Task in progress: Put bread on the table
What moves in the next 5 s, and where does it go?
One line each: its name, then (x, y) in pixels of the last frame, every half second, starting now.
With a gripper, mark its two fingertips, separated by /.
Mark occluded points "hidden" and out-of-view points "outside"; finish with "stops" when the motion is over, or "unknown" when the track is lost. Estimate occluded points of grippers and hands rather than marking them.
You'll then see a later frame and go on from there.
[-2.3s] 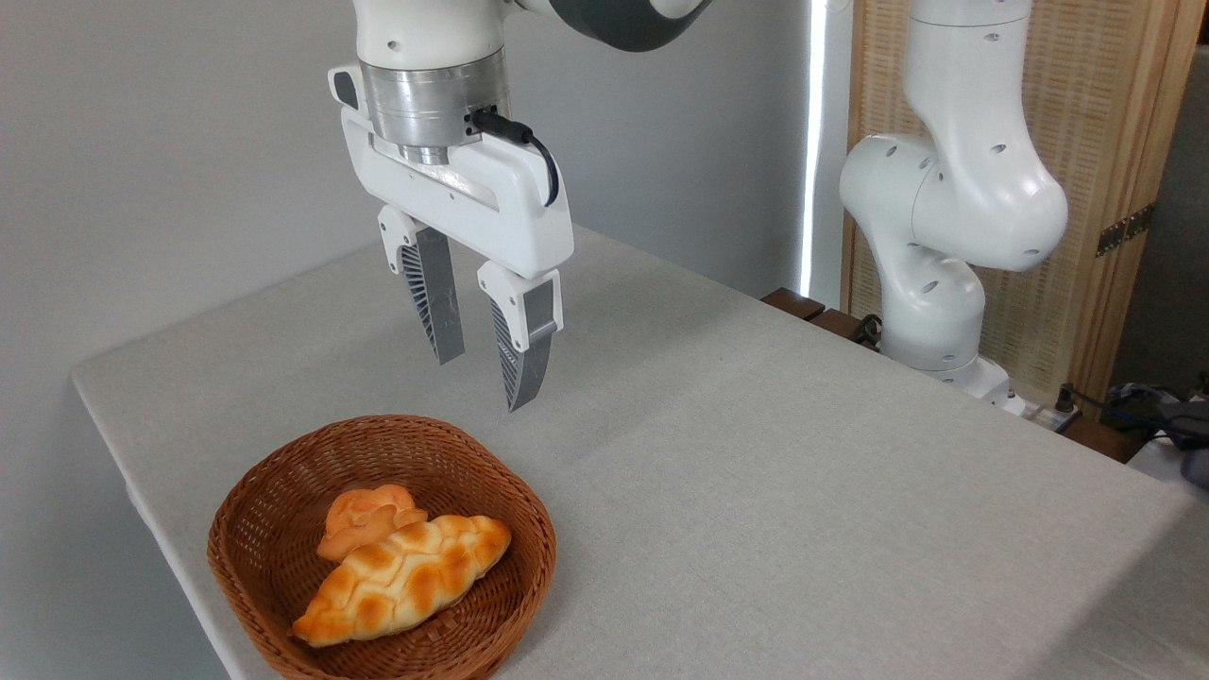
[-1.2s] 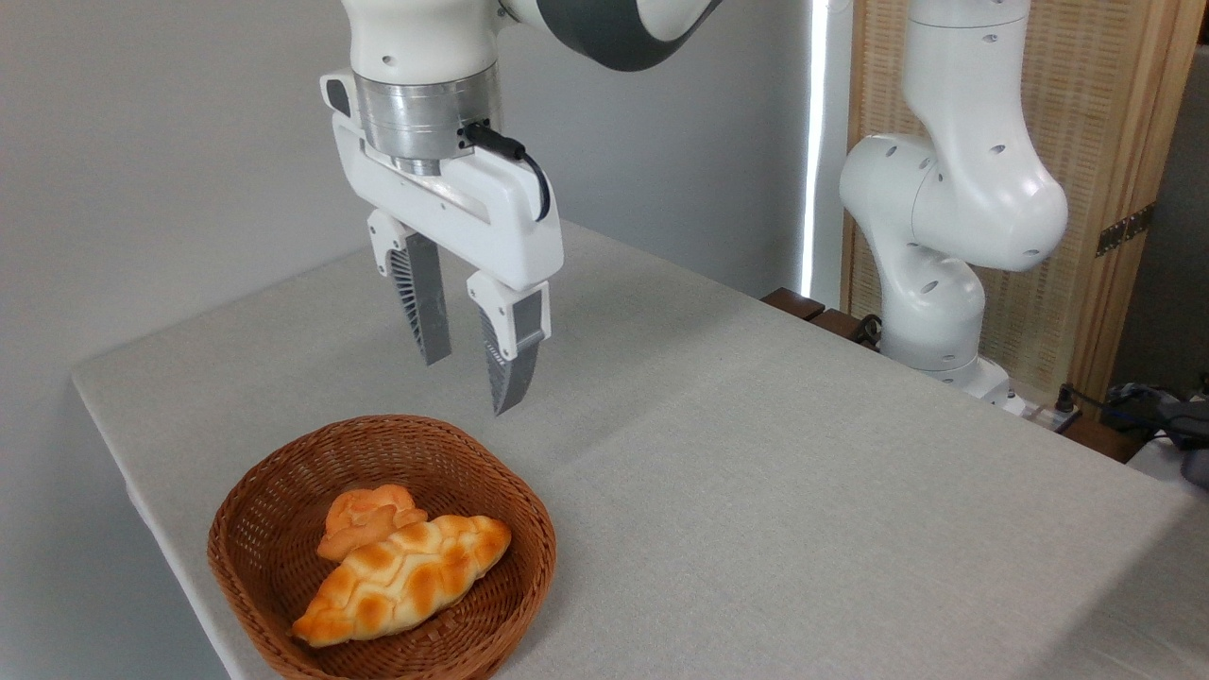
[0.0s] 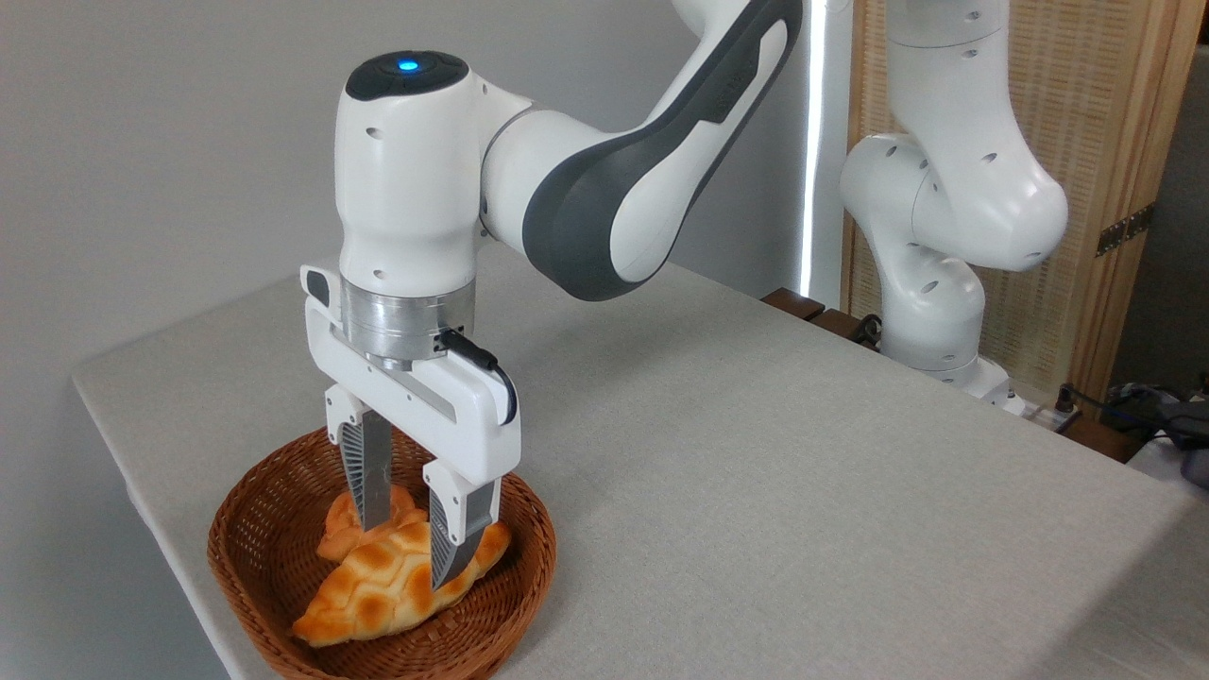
long braided bread loaf: (400, 580) (400, 580) (400, 583) (400, 585) (402, 584) (393, 574) (366, 536) (451, 436) (523, 386) (557, 404) (568, 410)
robot gripper: (376, 523)/(446, 582) (387, 536)/(451, 593) (391, 540)/(458, 601) (393, 542)/(456, 601) (397, 544)/(448, 592) (391, 536)/(435, 578) (368, 497)/(412, 538) (449, 398)/(491, 437) (516, 352)/(556, 388) (546, 373)/(586, 408) (547, 373)/(594, 412)

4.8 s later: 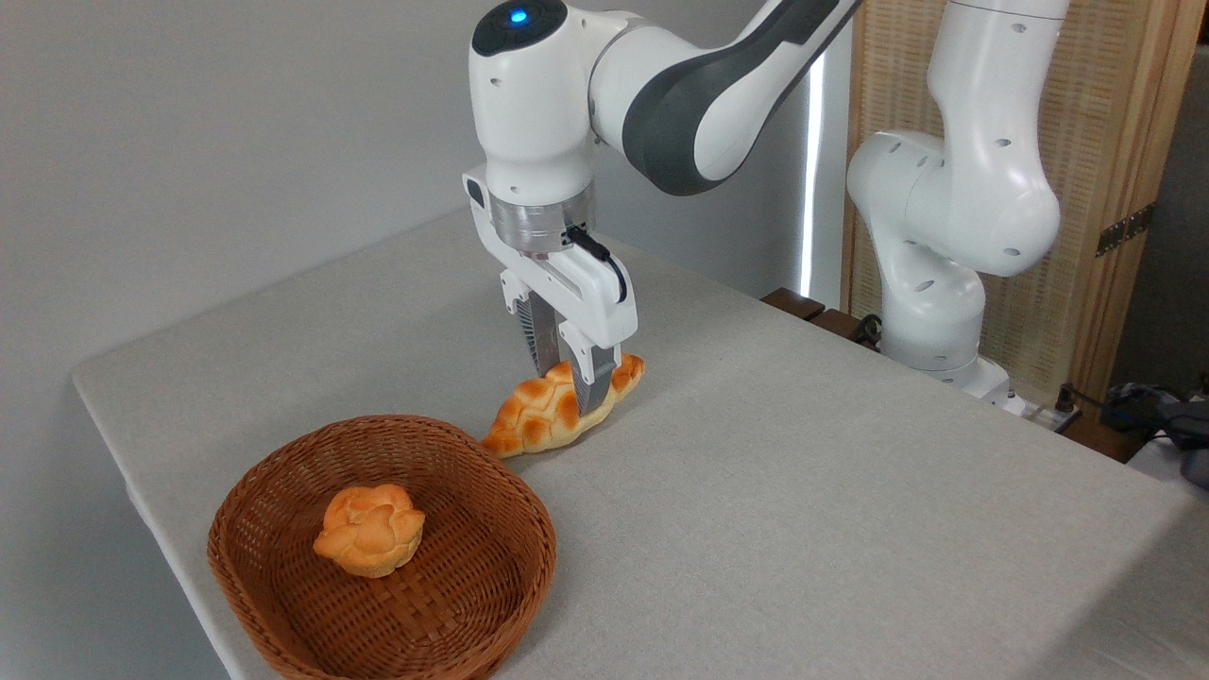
robot gripper: (548, 374)/(591, 410) (546, 371)/(599, 415) (523, 343)/(578, 388) (451, 314)/(514, 365) (423, 331)/(484, 380) (431, 317)/(497, 363) (431, 312)/(494, 356) (434, 310)/(496, 350) (436, 298)/(500, 339) (436, 286)/(501, 327) (436, 283)/(501, 326)

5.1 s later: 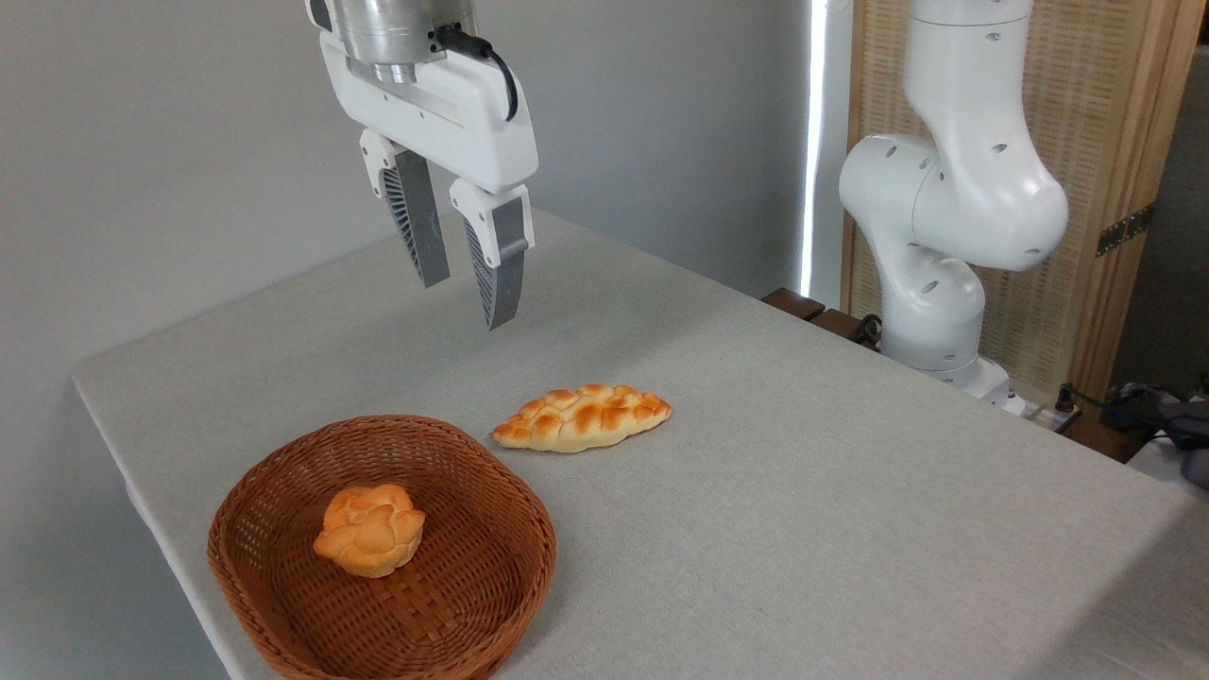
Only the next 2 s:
robot gripper: (436, 283)/(501, 327) (442, 289)/(510, 332) (445, 292)/(513, 335) (450, 297)/(517, 338) (457, 304)/(521, 344)

